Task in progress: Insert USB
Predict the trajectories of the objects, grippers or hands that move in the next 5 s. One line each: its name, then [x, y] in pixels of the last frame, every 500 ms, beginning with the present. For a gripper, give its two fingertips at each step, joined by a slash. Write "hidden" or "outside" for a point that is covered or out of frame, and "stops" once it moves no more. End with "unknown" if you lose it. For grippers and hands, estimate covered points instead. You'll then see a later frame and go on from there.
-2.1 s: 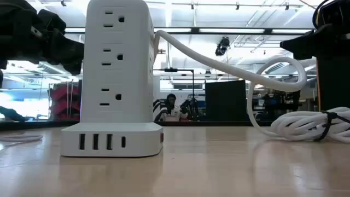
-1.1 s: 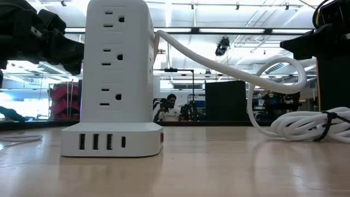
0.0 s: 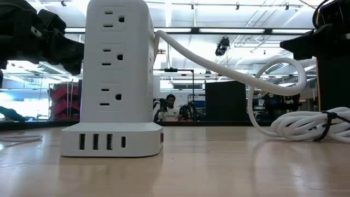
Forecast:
robot's left gripper: [94, 52]/[93, 51] [95, 48]/[94, 47] [97, 40]/[97, 39] [58, 82]/[58, 82] [8, 94]/[8, 94] outside outside [5, 132]/[5, 132] [4, 90]/[4, 90] outside outside

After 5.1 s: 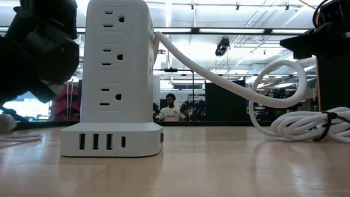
white USB charger block: [5, 123] [49, 124] [51, 124] [51, 124] [52, 124] [52, 124] hidden [166, 114] [170, 120] [173, 124] [173, 124]
robot's left gripper: outside [37, 118]/[37, 118] [49, 91]/[45, 92] [38, 115]/[37, 120] [50, 117]/[54, 121] [41, 127]/[47, 131] [85, 128]/[88, 128] [162, 114]/[164, 114] [187, 111]/[193, 112] [140, 30]/[138, 22] outside

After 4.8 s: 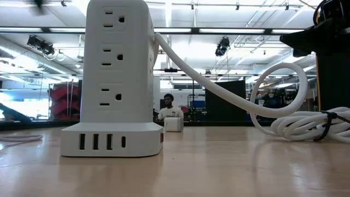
white USB cable: [16, 138] [16, 138] [17, 138] [18, 138] [18, 138] [19, 138] [19, 137] [19, 136] [23, 134] [26, 129] [32, 129]
robot's left gripper: [41, 16]/[17, 1] outside outside outside outside outside outside outside outside outside [4, 111]/outside

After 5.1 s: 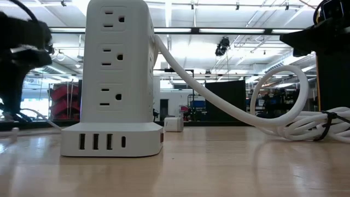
white USB cable: [33, 129] [34, 130] [35, 130] [37, 130] [39, 131] [43, 129] [58, 117] [87, 106] [117, 102] [147, 103] [178, 104]
robot's left gripper: [11, 115]/outside [29, 138]/[9, 145] [34, 128]/[25, 131] [42, 120]/[31, 122] [46, 140]/[35, 142] [44, 133]/[44, 134] [96, 33]/[96, 33] outside outside outside [181, 30]/[181, 30]
robot's right gripper: [281, 39]/[281, 39] [281, 39]/[281, 39] [281, 38]/[280, 38] [281, 38]/[281, 38] [281, 38]/[280, 38] [281, 38]/[280, 38] [281, 38]/[281, 38] [281, 38]/[281, 38] [282, 17]/[281, 17] [260, 16]/[260, 16] [201, 22]/[201, 22]

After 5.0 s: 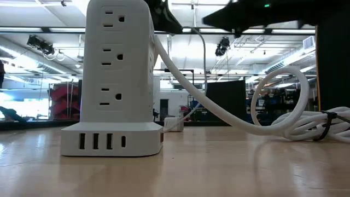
white USB cable: [178, 104] [170, 106] [169, 108] [180, 111] [181, 111] [179, 107] [174, 96] [174, 95] [177, 102] [181, 108] [185, 112]
robot's left gripper: [181, 30]/[181, 30] [173, 42]/[173, 42] [169, 56]/[169, 56] [177, 52]/[177, 52] [177, 49]/[177, 49] [164, 25]/[164, 29] [149, 5]/[148, 4] [157, 17]/[157, 16] [163, 28]/[164, 31] [172, 35]/[172, 42] [173, 39]/[173, 48]
robot's right gripper: [201, 22]/[201, 22] [176, 44]/[178, 47] [179, 40]/[180, 45] [176, 55]/[178, 58] [175, 50]/[175, 51] [176, 50]/[176, 50] [172, 18]/[172, 18] [173, 9]/[173, 9] [174, 44]/[174, 44] [176, 53]/[176, 53] [181, 66]/[181, 66]

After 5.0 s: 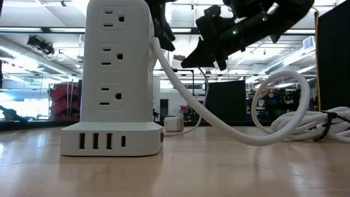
white USB cable: [185, 112] [184, 111] [184, 111] [183, 111] [171, 105] [163, 86] [162, 77] [165, 78] [167, 74] [168, 77] [170, 84]
robot's left gripper: [174, 40]/[174, 48] [182, 44]/[182, 51] [181, 52]/[181, 58] [180, 55]/[180, 56] [160, 52]/[160, 52] [142, 21]/[142, 21] [147, 26]/[147, 26] [154, 24]/[154, 24] [155, 26]/[155, 26] [155, 39]/[155, 37] [149, 45]/[149, 41]
robot's right gripper: [181, 66]/[181, 66] [180, 62]/[180, 62] [180, 62]/[180, 62] [180, 62]/[180, 62] [178, 49]/[180, 50] [182, 34]/[186, 36] [154, 21]/[156, 25] [154, 18]/[155, 22] [154, 18]/[154, 18] [154, 24]/[154, 24] [156, 33]/[156, 33]

